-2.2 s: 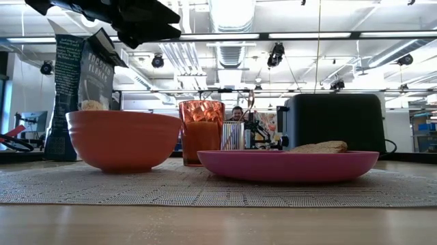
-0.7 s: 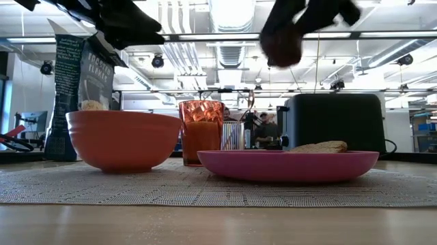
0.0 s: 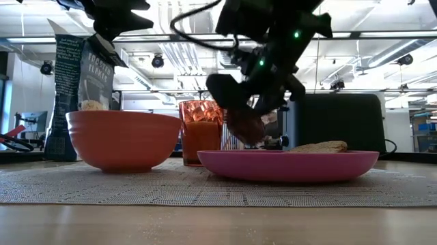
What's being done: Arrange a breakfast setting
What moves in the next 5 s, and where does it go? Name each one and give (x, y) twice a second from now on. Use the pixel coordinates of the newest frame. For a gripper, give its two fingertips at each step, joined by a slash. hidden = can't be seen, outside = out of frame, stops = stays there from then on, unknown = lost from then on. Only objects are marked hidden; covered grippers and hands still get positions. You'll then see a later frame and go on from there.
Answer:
dark red apple: (245, 125) (245, 129) (248, 135) (251, 140) (252, 145) (246, 147) stops
robot's left gripper: (154, 24)/(150, 9) (152, 27)/(148, 12) (152, 27)/(148, 12) (152, 27)/(148, 12) (152, 27)/(148, 12) (151, 28)/(148, 13) (151, 28)/(147, 14) (150, 30)/(148, 12) (147, 23)/(142, 7) (143, 22)/(139, 12) (150, 16)/(148, 5)
robot's right gripper: (234, 122)/(252, 119) (233, 127)/(251, 124) (238, 137)/(255, 133) (242, 140)/(261, 133) (242, 144)/(263, 138) (236, 137)/(257, 130) (250, 125)/(268, 115) (241, 108)/(260, 101) (241, 113)/(263, 109) (249, 123)/(268, 124) (262, 113)/(272, 115)

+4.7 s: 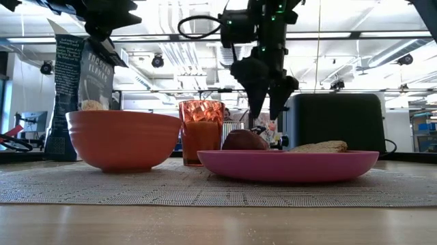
robot's left gripper: (141, 20)/(138, 9) (155, 15)/(153, 5) (153, 14)/(152, 4) (153, 18)/(151, 9) (152, 20)/(150, 11) (150, 24)/(149, 16) (150, 27)/(149, 19) (148, 31)/(147, 24) (148, 33)/(147, 26) (147, 36)/(146, 29) (147, 37)/(146, 30)
robot's right gripper: (258, 119)/(274, 120) (263, 112)/(275, 116) (258, 87)/(265, 86) (245, 80)/(249, 75) (238, 74)/(242, 65) (239, 83)/(239, 74) (243, 105)/(237, 95) (250, 116)/(241, 105) (250, 115)/(243, 107) (244, 113)/(241, 108) (250, 115)/(247, 110)

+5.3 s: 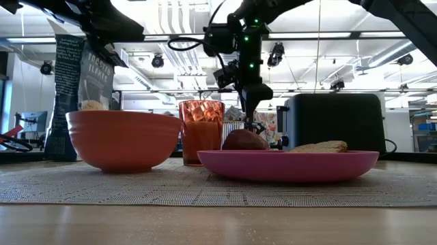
copper spoon: (241, 118) (241, 118) (241, 119) (242, 120) (242, 120) (243, 108) (249, 100) (247, 82) (223, 61) (195, 42) (183, 31)
robot's left gripper: (145, 38)/(144, 31) (136, 37)/(135, 31) (134, 37)/(133, 32) (134, 37)/(133, 32) (134, 38)/(133, 32) (134, 38)/(133, 32) (135, 35)/(135, 28) (140, 43)/(140, 37) (153, 37)/(151, 34) (159, 36)/(157, 33) (163, 35)/(163, 31)
robot's right gripper: (250, 115)/(247, 111) (252, 125)/(247, 120) (250, 123)/(246, 119) (247, 121)/(247, 121) (249, 120)/(249, 120) (250, 107)/(250, 107) (260, 95)/(260, 95) (261, 77)/(261, 77) (235, 65)/(235, 65) (205, 46)/(205, 46) (195, 37)/(195, 37)

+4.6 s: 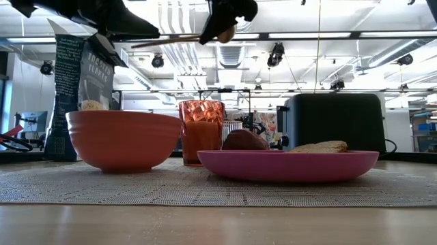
copper spoon: (190, 38) (181, 29) (183, 30) (185, 30) (179, 39) (162, 60) (145, 82) (116, 99) (78, 114) (52, 122) (51, 114)
robot's left gripper: (160, 35)/(159, 32) (164, 35)/(163, 31) (165, 31)/(164, 29) (170, 36)/(169, 36) (168, 39)/(167, 38) (168, 45)/(168, 44) (146, 70)/(146, 70) (106, 99)/(106, 99) (60, 117)/(61, 117) (41, 123)/(41, 123) (36, 110)/(37, 110)
robot's right gripper: (203, 45)/(203, 45) (193, 36)/(193, 36) (192, 34)/(192, 34) (194, 36)/(193, 36) (191, 34)/(191, 33) (212, 18)/(213, 17) (265, 15)/(267, 16) (294, 21)/(298, 19) (296, 21)/(297, 19) (292, 20)/(293, 18) (290, 20)/(291, 18)

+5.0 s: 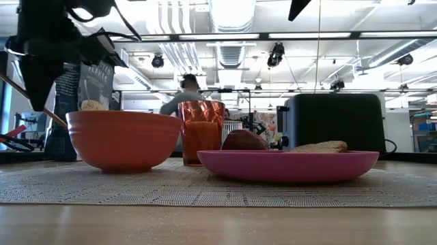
copper spoon: (51, 114) (51, 124) (52, 125) (52, 137) (48, 159) (48, 163) stops
robot's left gripper: (36, 110)/(37, 110) (35, 119)/(35, 120) (45, 128)/(45, 128) (42, 139)/(43, 141) (44, 145)/(46, 149) (15, 144)/(15, 149) (13, 130)/(13, 134) outside outside outside outside

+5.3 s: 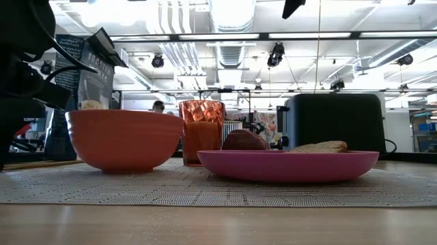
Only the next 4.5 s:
robot's left gripper: outside (13, 148)/(13, 148) (26, 158)/(27, 158) (22, 162)/(27, 162) (59, 120)/(62, 119) (95, 68)/(96, 67) (121, 62)/(121, 61) (119, 30)/(118, 28) (106, 38)/(106, 36) (102, 44)/(101, 42)

